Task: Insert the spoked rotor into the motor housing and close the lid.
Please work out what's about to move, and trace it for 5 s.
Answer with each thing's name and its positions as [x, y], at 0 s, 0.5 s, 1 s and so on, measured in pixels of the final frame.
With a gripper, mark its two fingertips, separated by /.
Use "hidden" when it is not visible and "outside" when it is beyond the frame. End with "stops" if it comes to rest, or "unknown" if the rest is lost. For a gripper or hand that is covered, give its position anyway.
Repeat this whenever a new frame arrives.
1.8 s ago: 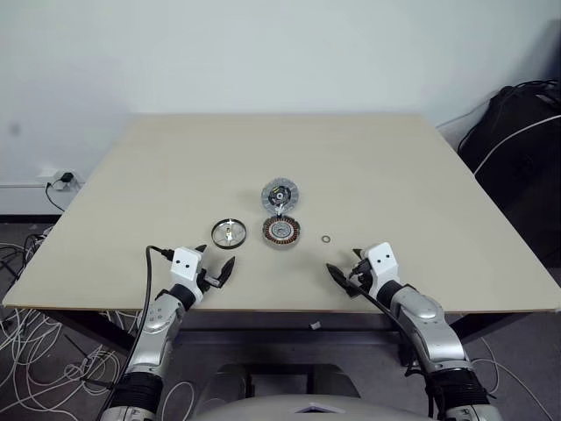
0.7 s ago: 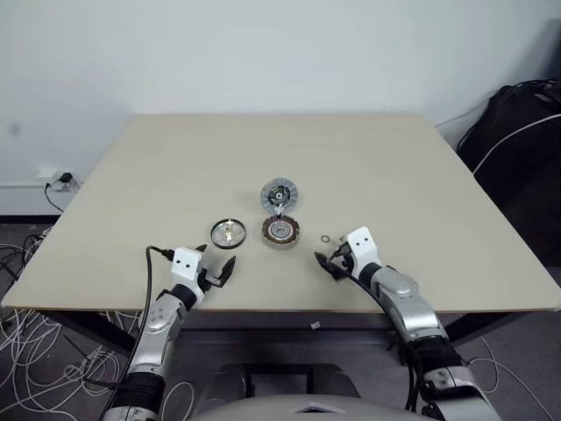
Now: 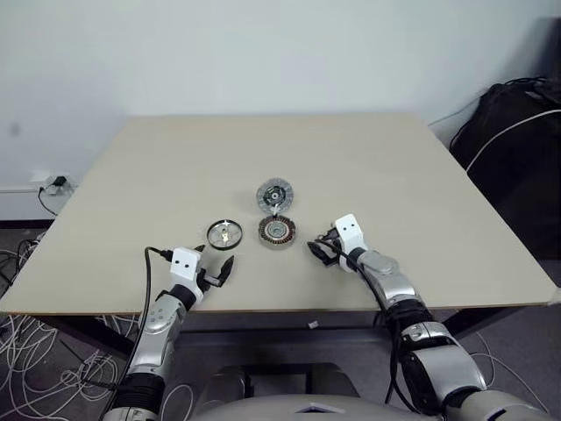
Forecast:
small metal ring: [321, 239] [314, 238] [298, 231] [278, 227] [271, 229] [268, 231] [267, 230] [267, 220] [268, 223] [267, 229] [267, 230]
right gripper: [307, 242]/[329, 231] [308, 241]/[316, 235] [294, 233]/[299, 229] [275, 229]/[280, 225] [269, 232]/[273, 227] [265, 234]/[270, 228] [263, 233]/[268, 228] [263, 222]/[268, 218] [265, 225]/[270, 220] [263, 232]/[268, 226] [264, 234]/[268, 228]

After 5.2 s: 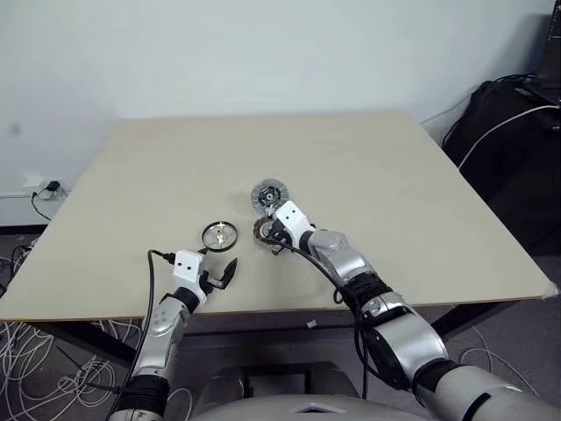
small metal ring: [268, 232] [271, 231] [266, 228] [266, 227] [265, 224] [264, 226] [265, 229] [265, 226] [263, 217] [265, 231] [262, 218]
right gripper: [265, 235]/[269, 230] [269, 236]/[274, 230] [262, 231]/[268, 225] [263, 229]/[268, 224] [262, 226]/[267, 221] [261, 228]/[266, 224] [261, 232]/[266, 226] [261, 227]/[266, 222] [259, 218]/[265, 213] [261, 233]/[266, 228] [259, 220]/[264, 216]

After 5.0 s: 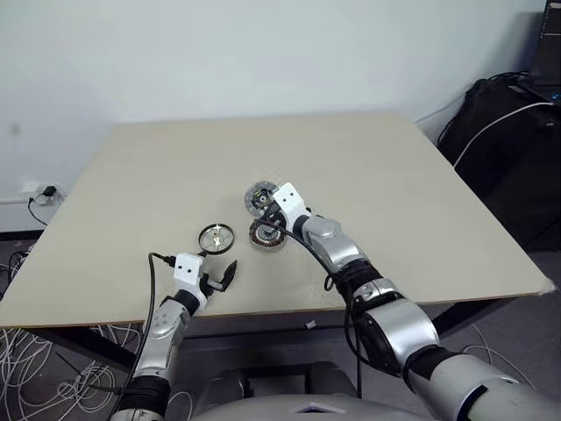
small metal ring: [262, 218] [265, 231] [260, 209] [262, 214] [263, 219] [268, 232] [268, 232] [269, 231] [273, 231] stops
left gripper: [209, 251]/[237, 260] [209, 251]/[237, 260] [209, 249]/[238, 259] [209, 248]/[238, 258] [209, 247]/[238, 257] [208, 246]/[237, 256] [207, 246]/[236, 255] [199, 245]/[228, 249] [189, 235]/[215, 234] [205, 225]/[232, 240] [215, 237]/[241, 255]
right gripper: [259, 220]/[264, 216] [260, 233]/[266, 228] [257, 210]/[262, 206] [258, 216]/[263, 211] [260, 221]/[265, 216] [264, 233]/[269, 226] [266, 229]/[265, 215] [273, 230]/[263, 209] [288, 232]/[278, 210] stops

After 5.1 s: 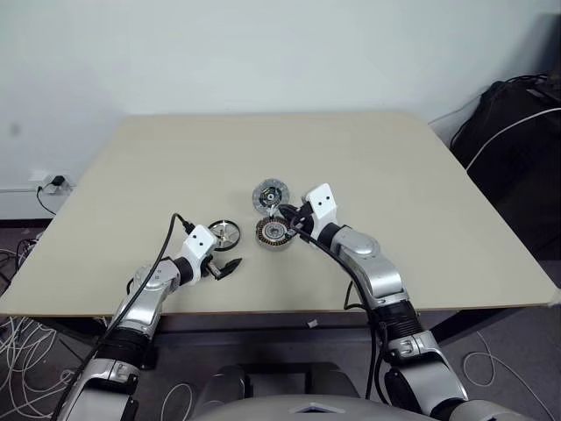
spoked rotor: [224, 235] [223, 235] [222, 236] [222, 236] [211, 243] [201, 249] stops
left gripper: [216, 240]/[242, 259] [217, 233]/[241, 252] [216, 235]/[238, 254] [216, 241]/[231, 253] [217, 241]/[227, 248] [217, 242]/[222, 245] [211, 245]/[217, 248] [212, 236]/[224, 240] [211, 242]/[222, 249] [210, 248]/[220, 257] [212, 249]/[222, 256]

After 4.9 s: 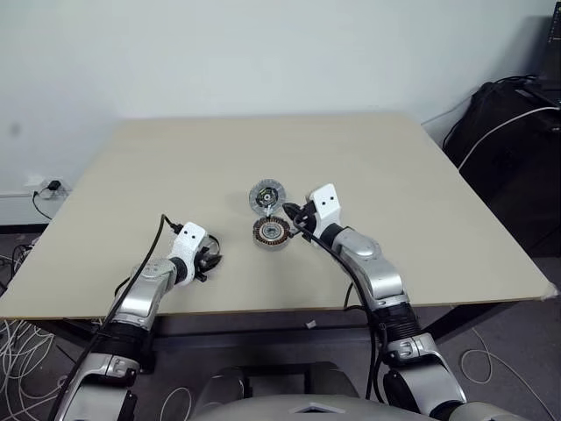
spoked rotor: [203, 250] [201, 249] [215, 239] [239, 227] [262, 218] [267, 219] [273, 220] [277, 221] [274, 219] [269, 218] [265, 227]
left gripper: [212, 248]/[223, 256] [213, 250]/[218, 254] [225, 235]/[230, 238] [248, 214]/[252, 218] [269, 198]/[273, 203] [272, 199]/[276, 204] [275, 201]/[279, 205] [278, 202]/[281, 206] [273, 200]/[277, 204] [266, 197]/[270, 202] [261, 206]/[265, 210]
right gripper: [290, 228]/[282, 204] [292, 227]/[285, 204] [294, 227]/[287, 203] [296, 226]/[288, 203] [297, 225]/[290, 203] [300, 227]/[293, 204] [302, 229]/[295, 206] [305, 231]/[298, 208] stops

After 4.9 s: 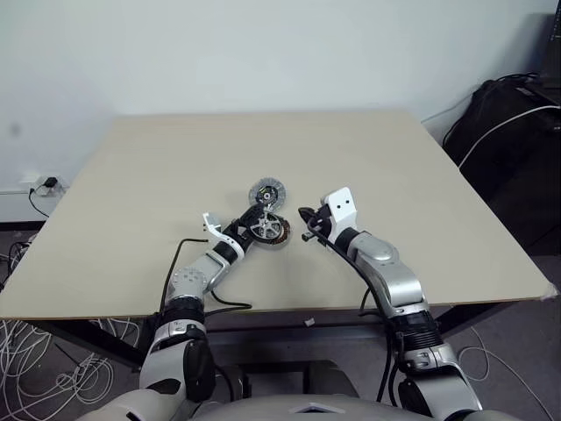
spoked rotor: [266, 227] [264, 226] [262, 225] [254, 228] [254, 229] [252, 231] [248, 231] stops
left gripper: [259, 204]/[264, 209] [266, 211]/[271, 215] [273, 218]/[279, 221] [256, 222]/[268, 222] [250, 228]/[273, 235] [246, 233]/[263, 253] [233, 222]/[252, 248] [244, 233]/[267, 247] [228, 228]/[254, 231] [211, 220]/[239, 220] [209, 220]/[238, 219]
right gripper: [305, 232]/[299, 210] [305, 231]/[298, 209] [304, 231]/[297, 208] [303, 229]/[297, 206] [303, 228]/[296, 205] [303, 228]/[296, 205] [302, 228]/[295, 205] [299, 233]/[292, 211] [274, 237]/[281, 220] [248, 239]/[263, 225] [247, 234]/[258, 226]

